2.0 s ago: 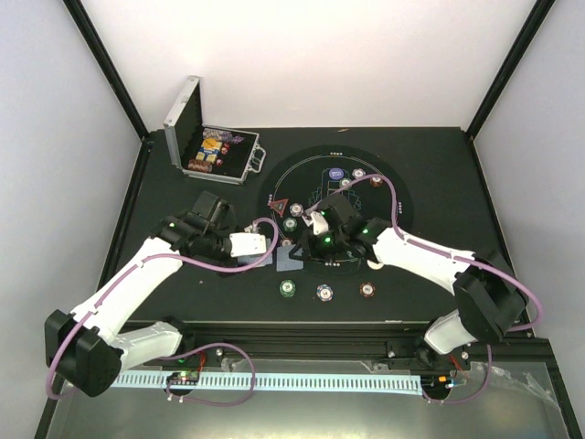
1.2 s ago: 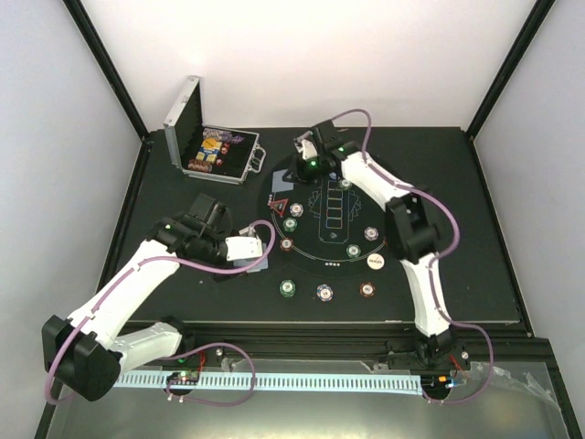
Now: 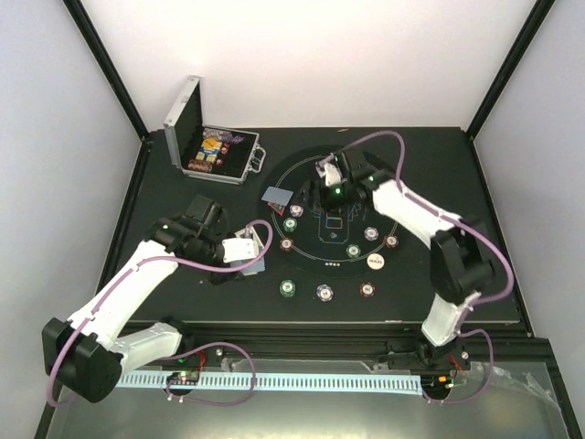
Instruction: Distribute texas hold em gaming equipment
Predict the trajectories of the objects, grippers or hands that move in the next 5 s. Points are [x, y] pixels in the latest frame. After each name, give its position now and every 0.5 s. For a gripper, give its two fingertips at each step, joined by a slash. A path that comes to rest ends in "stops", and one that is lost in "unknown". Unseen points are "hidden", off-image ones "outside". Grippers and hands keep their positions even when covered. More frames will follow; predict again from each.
blue-backed playing card: [250, 262] [251, 262] [253, 262] [255, 262] [262, 261] [275, 255] [289, 244] [308, 210] [328, 172] [336, 169] [337, 170]
right gripper: [300, 191]/[303, 204] [273, 248]/[277, 260] [267, 250]/[271, 262] [262, 252]/[266, 263] [261, 252]/[265, 262] [270, 248]/[272, 252] [286, 240]/[288, 242] [309, 204]/[311, 207] [335, 164]/[337, 167] [346, 152]/[349, 162] [340, 165]/[345, 178]

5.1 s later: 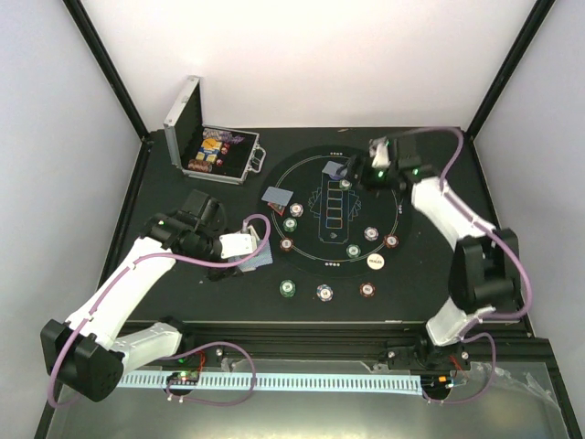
blue-backed playing card: [257, 254] [257, 254] [257, 257] [262, 255] [285, 257] [310, 261] [335, 264] stops
right gripper: [338, 169]/[344, 182] [283, 238]/[288, 250] [262, 253]/[266, 259] [267, 253]/[269, 256] [292, 255]/[294, 258] [318, 258]/[320, 260] [344, 260]/[346, 263] [344, 242]/[347, 254] [279, 245]/[283, 257] [259, 252]/[262, 263] [253, 253]/[257, 264]

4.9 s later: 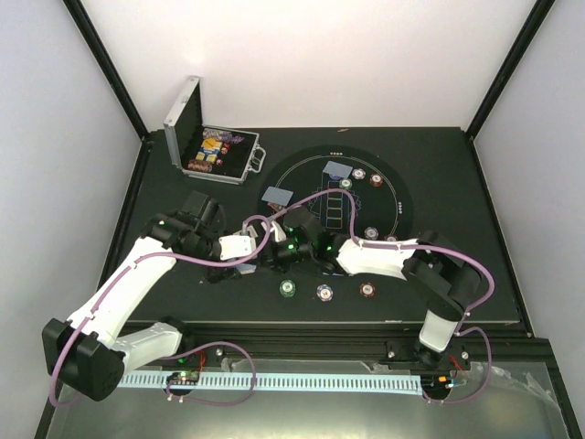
blue-backed playing card: [245, 261] [253, 261] [267, 254] [286, 237] [282, 207] [281, 190] [289, 194] [294, 198] [287, 187] [281, 190] [278, 191]
right gripper: [253, 253]/[257, 264] [255, 252]/[258, 262] [266, 250]/[268, 253] [289, 232]/[291, 235] [285, 203]/[287, 206] [283, 185]/[285, 188] [294, 189]/[296, 192] [299, 194]/[301, 196] [290, 183]/[292, 186] [287, 176]/[291, 186] [295, 173]/[299, 186]

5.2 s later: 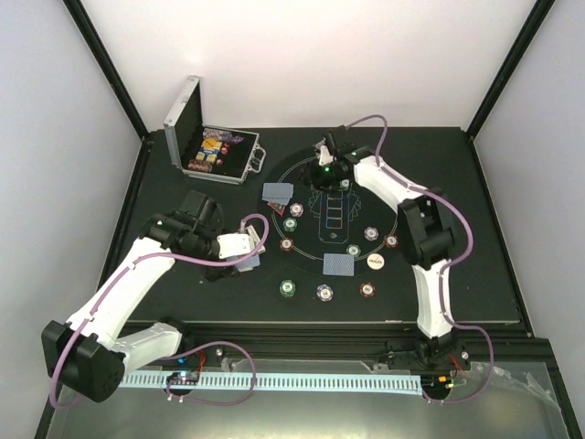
blue-backed playing card: [245, 258] [246, 257] [246, 257] [247, 257] [252, 256] [264, 248] [299, 203] [328, 164] [331, 166] [335, 168] [335, 168]
right gripper: [299, 173]/[303, 186] [278, 230]/[282, 242] [260, 247]/[264, 259] [254, 252]/[257, 261] [257, 251]/[259, 256] [270, 244]/[272, 247] [306, 201]/[308, 203] [331, 162]/[334, 166] [333, 164]/[337, 171] [334, 165]/[340, 177] [281, 237]/[286, 248]

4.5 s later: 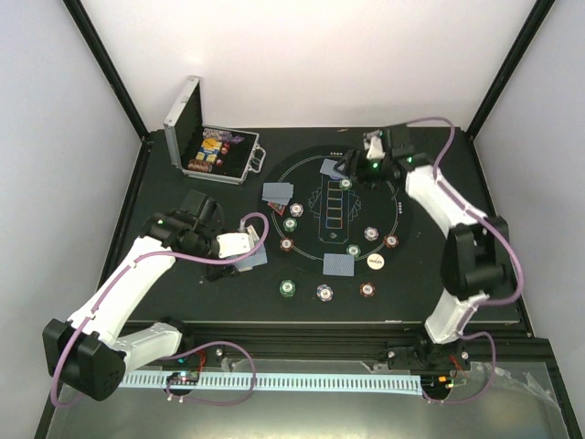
blue-backed playing card: [251, 255] [251, 255] [251, 255] [253, 254] [256, 251] [278, 248] [316, 247] [334, 259] [337, 266] stops
right gripper: [335, 166]/[340, 177] [277, 242]/[282, 254] [252, 250]/[255, 261] [255, 252]/[257, 260] [263, 252]/[265, 255] [285, 249]/[287, 252] [322, 248]/[324, 251] [340, 259]/[342, 262] [323, 263]/[326, 267] [284, 258]/[287, 266] [249, 253]/[253, 264]

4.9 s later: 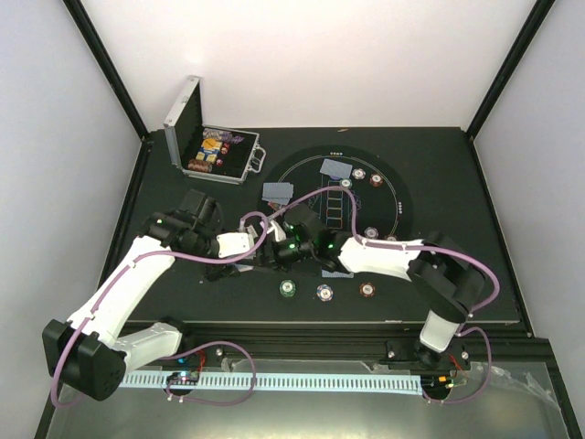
blue-backed spades playing card: [242, 258] [243, 257] [245, 257] [252, 258] [259, 260] [267, 257] [287, 241] hidden hidden hidden hidden
right gripper: [250, 253]/[253, 264] [248, 254]/[251, 263] [248, 255]/[250, 261] [251, 252]/[254, 256] [258, 248]/[260, 251] [270, 246]/[272, 249] [292, 231]/[294, 234] [313, 215]/[315, 217] [320, 219]/[323, 221] [320, 220]/[326, 223] [322, 209]/[334, 213]

